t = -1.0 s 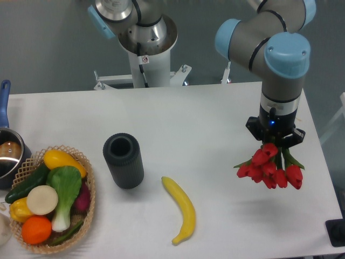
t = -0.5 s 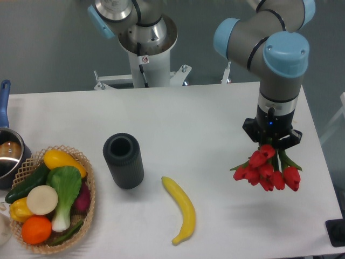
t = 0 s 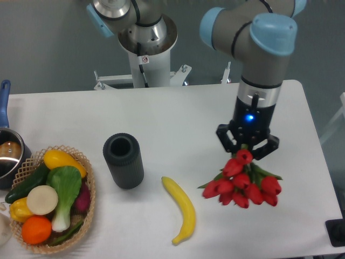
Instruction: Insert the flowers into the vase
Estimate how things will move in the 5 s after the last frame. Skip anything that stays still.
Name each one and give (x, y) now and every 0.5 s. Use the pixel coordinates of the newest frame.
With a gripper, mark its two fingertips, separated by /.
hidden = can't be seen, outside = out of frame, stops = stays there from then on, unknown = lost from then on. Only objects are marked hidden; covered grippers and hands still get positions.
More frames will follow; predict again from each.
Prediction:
red tulip bouquet: (243, 177) (193, 171) (148, 141) (115, 113) (104, 117) (102, 126) (97, 143) (104, 139) (114, 129) (119, 123) (119, 123)
gripper: (239, 167)/(239, 167) (183, 171)/(183, 171) (143, 141)/(143, 141) (112, 111)/(112, 111) (109, 121)/(109, 121) (107, 129)/(106, 128) (106, 146)/(98, 136) (122, 155)/(99, 128) (144, 136)/(117, 115) (184, 109)/(155, 100) (260, 104)/(228, 100)

